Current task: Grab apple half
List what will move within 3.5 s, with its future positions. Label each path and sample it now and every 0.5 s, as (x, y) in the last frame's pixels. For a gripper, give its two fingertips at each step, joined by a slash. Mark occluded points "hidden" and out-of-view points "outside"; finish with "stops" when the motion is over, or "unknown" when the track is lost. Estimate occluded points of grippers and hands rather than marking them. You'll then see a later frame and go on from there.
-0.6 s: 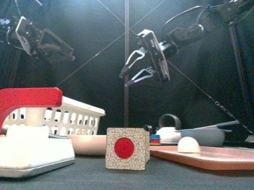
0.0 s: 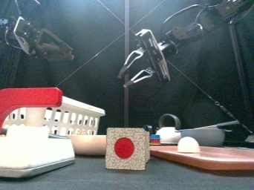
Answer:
left gripper: (72, 50)/(73, 58) (71, 52)/(72, 60) (70, 54)/(71, 62) (69, 56)/(70, 64) stops
right gripper: (119, 77)/(124, 86) (106, 94)/(117, 103) (94, 111)/(110, 120) (81, 129)/(102, 137) (79, 137)/(105, 144) (79, 143)/(107, 147) (80, 142)/(104, 146) (81, 141)/(100, 144)

